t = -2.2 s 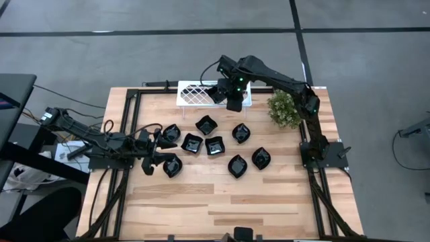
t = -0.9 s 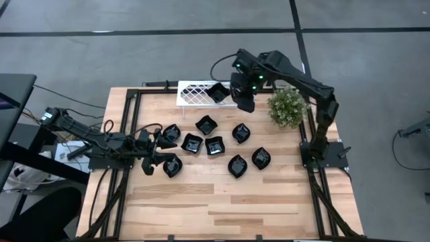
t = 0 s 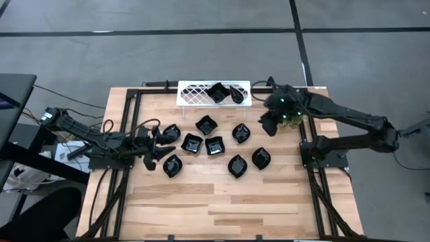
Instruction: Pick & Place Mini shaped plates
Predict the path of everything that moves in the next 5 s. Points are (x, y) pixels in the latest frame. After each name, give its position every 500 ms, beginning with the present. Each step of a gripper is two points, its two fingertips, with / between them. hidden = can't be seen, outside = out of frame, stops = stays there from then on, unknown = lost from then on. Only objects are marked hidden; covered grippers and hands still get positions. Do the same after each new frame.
robot's left gripper: (176, 140)/(175, 148) (175, 136)/(174, 144) (185, 139)/(185, 147) (188, 132)/(191, 136) (188, 131)/(191, 133) (190, 136)/(196, 139) (189, 134)/(195, 138) (185, 135)/(191, 139) (188, 136)/(194, 140) (184, 135)/(191, 138) (183, 140)/(190, 143)
robot's right gripper: (258, 121)/(259, 118) (260, 119)/(262, 116) (255, 112)/(257, 109) (254, 116)/(255, 113) (265, 112)/(266, 108) stops

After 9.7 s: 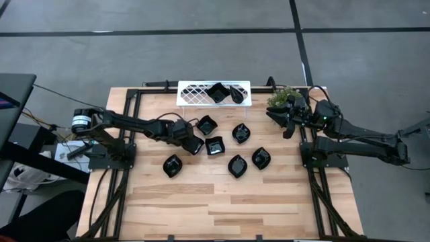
black square mini plate: (193, 145) (195, 145) (195, 146) (197, 136) (207, 108) (219, 87) (219, 84) (219, 86) (219, 88) stops
robot's left gripper: (186, 141)/(190, 142) (188, 142)/(188, 142) (187, 143)/(187, 143) (189, 136)/(189, 136) (196, 101)/(197, 101) (211, 83)/(211, 83) (211, 83)/(211, 84) (210, 85)/(210, 85) stops

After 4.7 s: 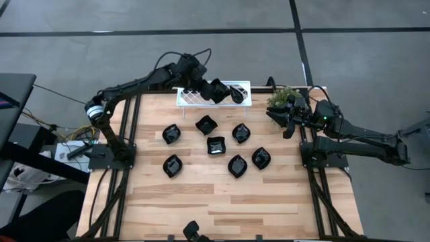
robot's left gripper: (209, 87)/(210, 88) (209, 86)/(211, 88) (198, 105)/(200, 108) (200, 127)/(202, 129) (194, 137)/(198, 139) (198, 132)/(202, 136) (197, 126)/(202, 131) (190, 123)/(194, 128) (178, 116)/(182, 121) stops
robot's right gripper: (265, 113)/(265, 109) (265, 113)/(265, 109) (265, 113)/(265, 109) (265, 113)/(265, 109) (265, 113)/(265, 109) (260, 115)/(260, 111) (259, 116)/(259, 113) (246, 130)/(246, 126) (232, 106)/(234, 102) (229, 91)/(232, 87) (229, 91)/(232, 87)

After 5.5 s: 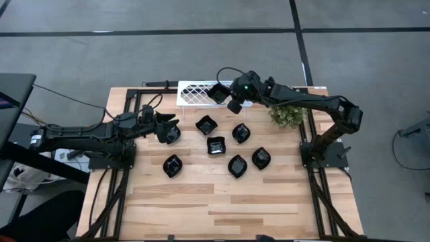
robot's left gripper: (175, 115)/(179, 121) (175, 115)/(179, 121) (175, 115)/(179, 121) (175, 115)/(179, 120) (175, 115)/(179, 120) (175, 114)/(179, 121) (175, 114)/(178, 121) (168, 119)/(171, 126) (169, 123)/(170, 130) stops
robot's right gripper: (229, 91)/(232, 88) (230, 90)/(232, 88) (230, 89)/(230, 89) (226, 88)/(226, 88) (229, 89)/(229, 89) (228, 119)/(228, 119) (221, 148)/(221, 148) (221, 159)/(220, 155) (217, 161)/(216, 155) (215, 160)/(214, 155) (215, 156)/(215, 155)

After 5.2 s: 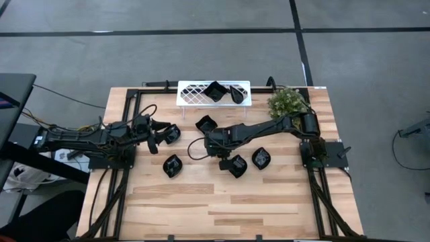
black square mini plate: (215, 146) (210, 138) (203, 127) (199, 116) (203, 105) (208, 93) (211, 87) stops
robot's right gripper: (216, 155)/(216, 155) (213, 154)/(213, 153) (206, 145)/(206, 145) (203, 122)/(203, 122) (213, 102)/(213, 102) (214, 95)/(214, 95) (217, 95)/(217, 95) stops

